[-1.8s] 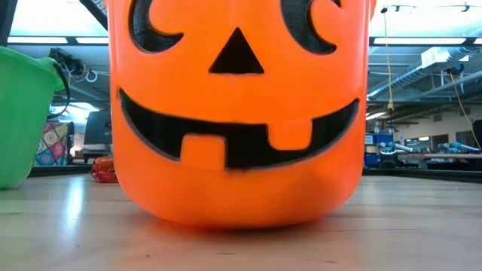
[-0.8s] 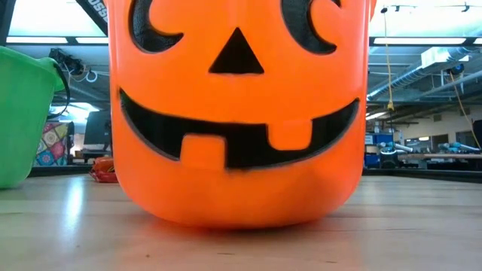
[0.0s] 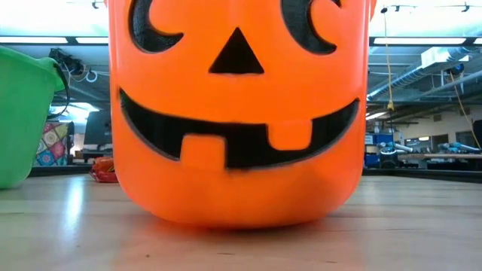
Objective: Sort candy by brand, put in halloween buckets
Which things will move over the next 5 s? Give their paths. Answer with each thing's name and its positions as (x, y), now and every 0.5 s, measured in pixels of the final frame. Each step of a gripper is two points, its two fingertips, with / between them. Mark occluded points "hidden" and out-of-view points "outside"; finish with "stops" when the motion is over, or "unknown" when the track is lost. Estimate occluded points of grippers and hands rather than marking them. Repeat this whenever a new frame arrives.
left gripper: outside outside outside outside outside outside outside outside outside (113, 122)/(139, 122) (111, 147)/(136, 147)

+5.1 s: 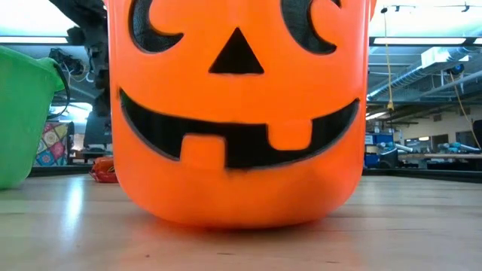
left gripper: (110, 155)/(136, 155) (114, 166)/(137, 166) (115, 171)/(132, 171) (116, 171)/(129, 171) (128, 122)/(140, 122) outside outside outside outside outside outside

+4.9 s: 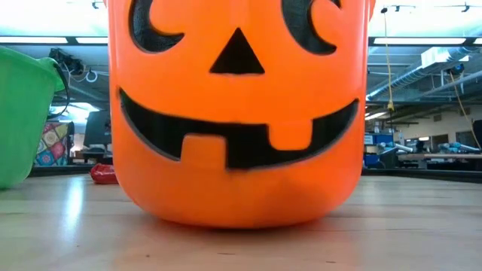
right gripper: outside outside outside outside outside (226, 154)/(252, 154) (226, 169)/(249, 169) (230, 172)/(242, 172) (238, 140)/(251, 140) outside outside

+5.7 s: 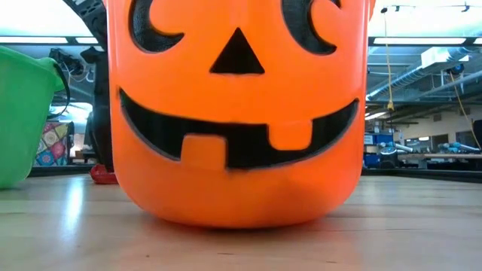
red-wrapped candy: (106, 171) (107, 172) (108, 173) (115, 146) hidden hidden hidden hidden hidden hidden hidden
left gripper: (108, 171)/(128, 171) (106, 173)/(122, 173) (106, 173)/(118, 173) (114, 146)/(125, 146) outside outside outside (57, 28)/(97, 10) (90, 15)/(132, 4) outside outside

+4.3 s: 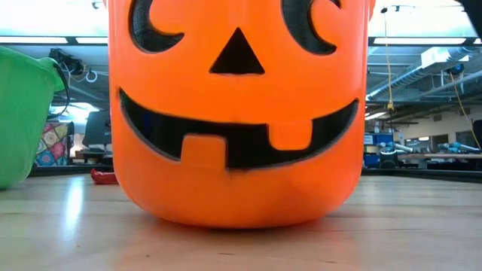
red-wrapped candy: (108, 178) (108, 178) (108, 178) (108, 178) (108, 178) (105, 177) (102, 154) (103, 121) hidden hidden hidden
left gripper: outside outside outside outside (114, 170)/(135, 170) (112, 177)/(126, 177) (109, 155)/(118, 155) (110, 123)/(120, 123) outside outside outside

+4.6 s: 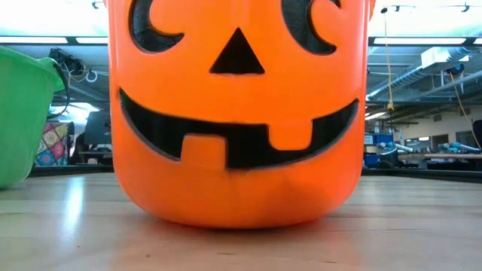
left gripper: outside outside outside outside (4, 26)/(11, 6) (2, 36)/(15, 22) (0, 32)/(23, 30) (0, 11)/(30, 19) outside outside (102, 29)/(102, 8)

